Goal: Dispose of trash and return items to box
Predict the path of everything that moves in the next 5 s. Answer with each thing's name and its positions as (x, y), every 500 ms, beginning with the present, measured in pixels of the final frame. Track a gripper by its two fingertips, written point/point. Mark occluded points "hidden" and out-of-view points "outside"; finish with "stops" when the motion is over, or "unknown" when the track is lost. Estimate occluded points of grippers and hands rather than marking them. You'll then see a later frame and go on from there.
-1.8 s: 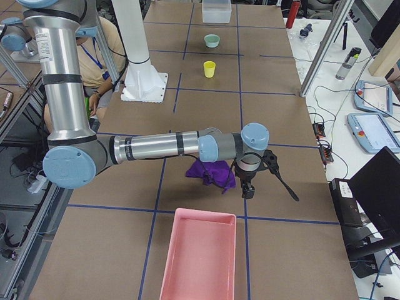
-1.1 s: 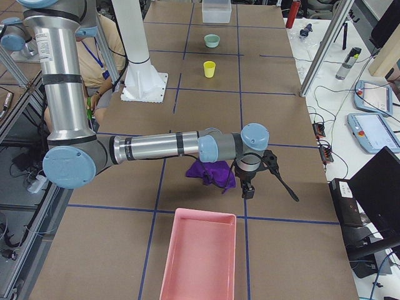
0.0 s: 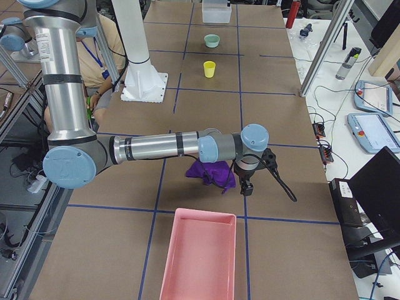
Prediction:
yellow cup: (209, 69) (209, 69) (209, 69) (209, 69) (209, 69) (209, 69) (211, 64) (216, 49) (222, 34) (226, 20) (225, 10)
robot's left gripper: (231, 6)/(228, 9) (225, 29)/(221, 33) (211, 53)/(210, 56) (208, 58)/(207, 65) (208, 59)/(207, 66) (209, 63)/(208, 69) (209, 67)/(209, 70) (210, 64)/(210, 64) (223, 39)/(223, 39) (228, 17)/(228, 18) (232, 0)/(232, 0)

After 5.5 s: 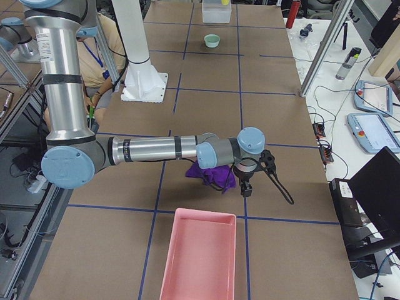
yellow cup: (225, 1) (218, 3) (216, 6) (215, 8) stops
purple cloth: (212, 173) (212, 173) (212, 173) (212, 173) (212, 173) (212, 173) (213, 174) (214, 174) (215, 175) (219, 175) (223, 175)
robot's left gripper: outside (219, 6)/(219, 6) (216, 9)/(216, 9) (215, 10)/(215, 11) (214, 11)/(214, 11) (216, 10)/(214, 11) outside/(219, 4) outside outside (228, 5)/(226, 7) (225, 20)/(225, 22)
robot's right gripper: (238, 174)/(243, 194) (237, 174)/(243, 194) (236, 175)/(242, 194) (236, 175)/(242, 194) (236, 174)/(241, 193) (236, 164)/(240, 183) (228, 155)/(228, 174) (218, 157)/(214, 174) (213, 163)/(209, 175) (211, 168)/(211, 168) (221, 160)/(221, 160)

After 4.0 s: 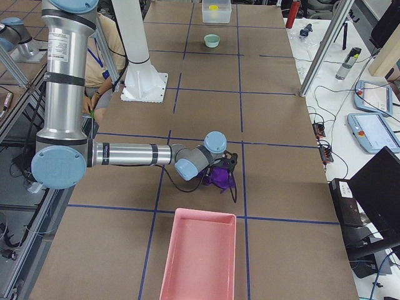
mint green bowl: (212, 41) (212, 41) (212, 41) (212, 41) (212, 41) (212, 41) (212, 41) (212, 41) (212, 41) (211, 41) (215, 30)
purple cloth: (215, 175) (219, 175) (223, 175) (226, 180) (221, 209) (215, 238) (203, 261) (203, 259) stops
robot's left gripper: outside (228, 3)/(226, 5) (226, 19)/(225, 20) (224, 31)/(224, 34) (224, 34)/(224, 37) (224, 35)/(224, 38) (223, 33)/(222, 36) (215, 37)/(214, 41) (211, 39)/(210, 42) (212, 41)/(211, 42) (213, 38)/(212, 38)
robot's right gripper: (213, 162)/(209, 175) (211, 168)/(210, 169) (220, 160)/(220, 161) (229, 162)/(229, 162) (229, 188)/(229, 189) (217, 223)/(217, 224) (205, 248)/(205, 249) (204, 237)/(203, 254) (204, 226)/(203, 252) (202, 225)/(201, 252) (209, 214)/(209, 240)

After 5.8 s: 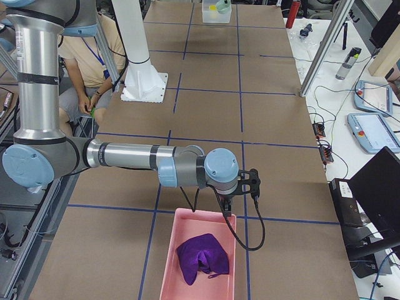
robot's left gripper: (226, 7)/(225, 7) outside outside outside outside outside outside/(229, 3) (221, 0)/(219, 4) stops
robot's right gripper: (227, 186)/(228, 210) (228, 184)/(229, 208) (228, 184)/(229, 208) (227, 184)/(228, 208) (228, 179)/(228, 202) (233, 171)/(234, 192) (236, 168)/(237, 189) (235, 170)/(235, 191) (232, 172)/(233, 192) stops

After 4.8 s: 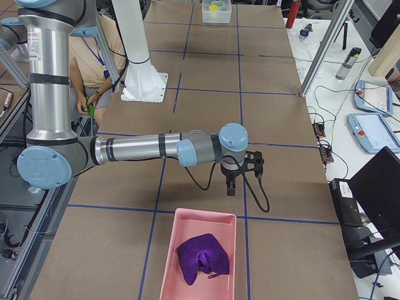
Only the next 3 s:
robot's right gripper: (231, 172)/(231, 192) (231, 172)/(231, 192) (230, 172)/(230, 192) (232, 175)/(232, 196) (232, 179)/(233, 200) (228, 184)/(230, 205) (228, 184)/(231, 205)

